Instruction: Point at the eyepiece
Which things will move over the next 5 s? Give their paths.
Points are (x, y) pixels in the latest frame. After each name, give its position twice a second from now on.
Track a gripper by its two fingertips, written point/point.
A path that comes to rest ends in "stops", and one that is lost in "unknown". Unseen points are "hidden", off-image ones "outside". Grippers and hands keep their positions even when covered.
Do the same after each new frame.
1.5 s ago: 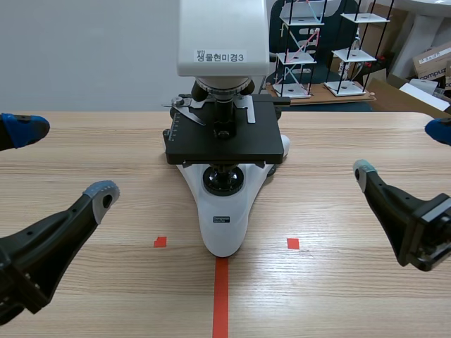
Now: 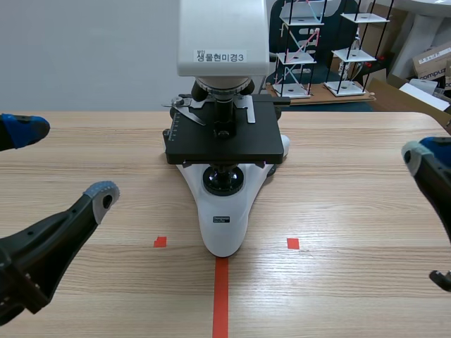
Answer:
robot's right gripper: (419, 149)/(429, 144) outside outside outside outside outside outside outside stops

